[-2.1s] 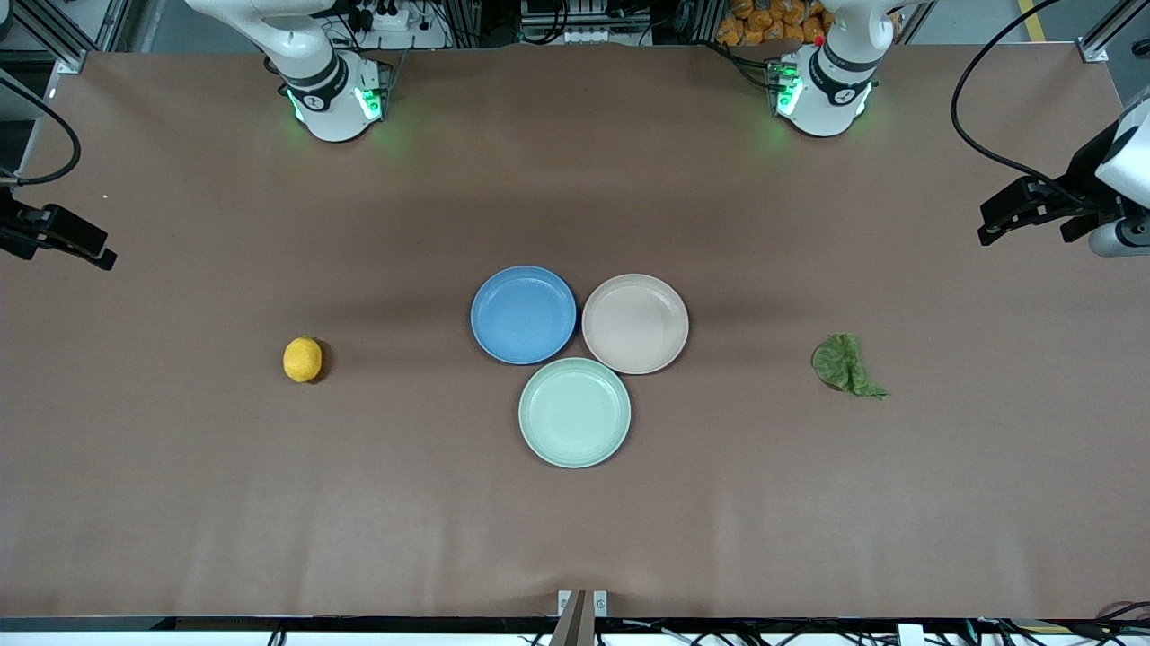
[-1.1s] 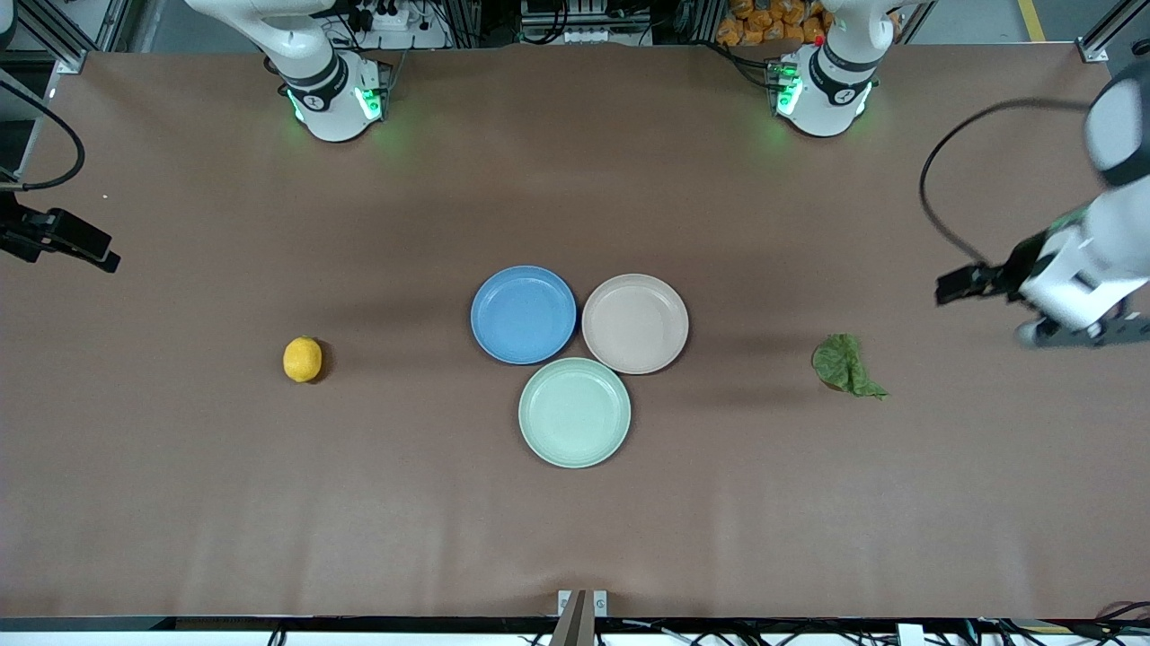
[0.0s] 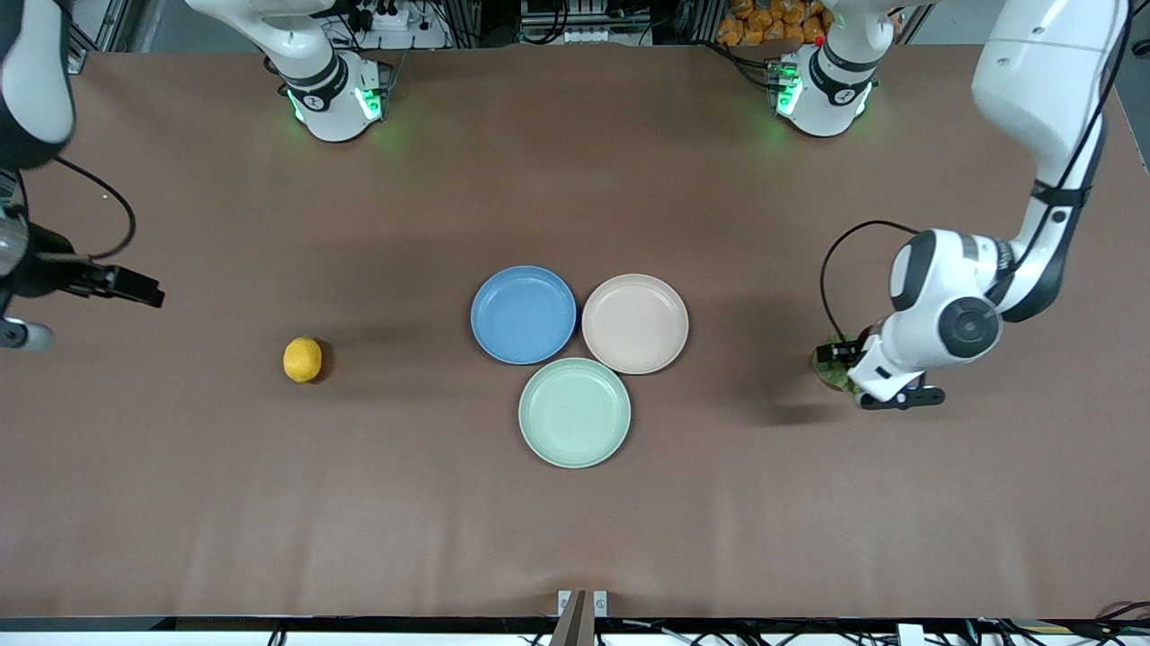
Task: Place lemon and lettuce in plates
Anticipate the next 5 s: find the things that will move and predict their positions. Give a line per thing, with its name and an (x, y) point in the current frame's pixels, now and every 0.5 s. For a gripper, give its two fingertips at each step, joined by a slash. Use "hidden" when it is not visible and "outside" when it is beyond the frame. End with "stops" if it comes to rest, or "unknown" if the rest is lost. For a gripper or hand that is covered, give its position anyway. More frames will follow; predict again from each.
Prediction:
yellow lemon: (302, 359) (302, 359) (302, 359) (302, 359) (302, 359) (302, 359) (302, 359) (305, 359) (336, 361) (392, 348) (467, 322)
robot's left gripper: (827, 358)/(876, 353) (823, 363)/(870, 358) (821, 361)/(864, 357) (824, 363)/(858, 359) (832, 363)/(848, 361) (844, 370)/(845, 370) (858, 369)/(859, 369) (841, 361)/(843, 360) (764, 342)/(765, 342) (702, 333)/(703, 332) (662, 324)/(663, 323)
robot's right gripper: (94, 291)/(159, 301) (150, 328)/(210, 335) (194, 361)/(249, 367) (242, 368)/(292, 372) (259, 363)/(307, 366) (272, 362)/(318, 365) (281, 365)/(322, 367) (291, 366)/(320, 368) (311, 364)/(341, 366) (374, 364)/(406, 363) (456, 329)/(487, 328)

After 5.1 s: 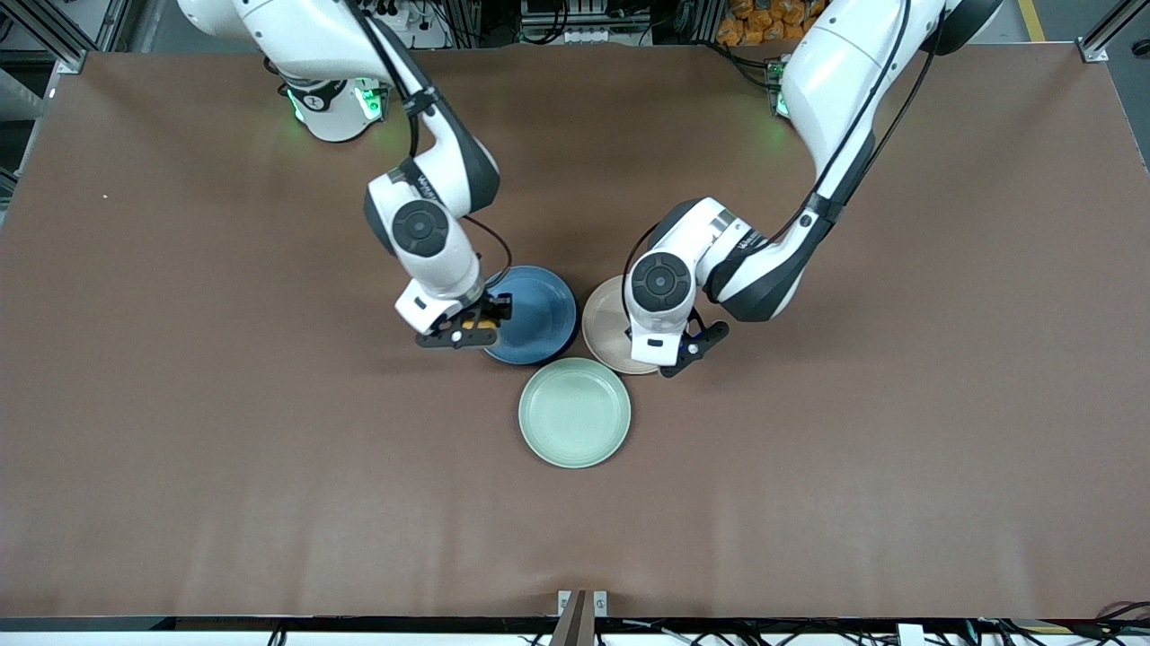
yellow lemon: (480, 318) (508, 310) (518, 309) stops
robot's left gripper: (659, 322)/(660, 321) (642, 341)/(668, 318) (666, 363)/(712, 337) (742, 370)/(797, 350) (818, 372)/(880, 359) (900, 359)/(967, 348) (940, 324)/(1008, 309) (968, 282)/(1041, 272) (992, 261)/(1068, 253) (1015, 230)/(1093, 225) (1011, 226)/(1088, 221)
robot's right gripper: (464, 324)/(495, 323) (491, 309)/(520, 309) (506, 316)/(535, 316) (496, 320)/(542, 320) (469, 334)/(519, 336) (412, 352)/(465, 354) (319, 374)/(376, 371) (218, 360)/(277, 360) (129, 321)/(188, 329) (101, 287)/(162, 295) (82, 274)/(144, 283)

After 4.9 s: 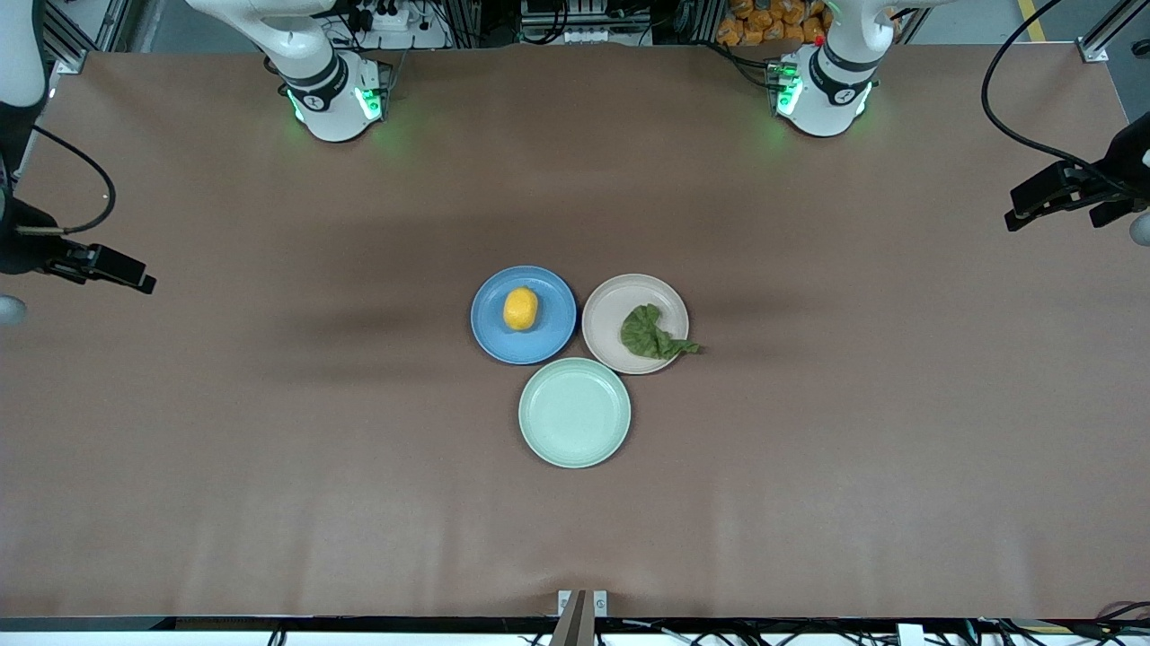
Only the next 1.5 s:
robot's right gripper: (89, 278)/(150, 286) (43, 260)/(109, 268) (23, 242)/(92, 251) (33, 237)/(101, 245)

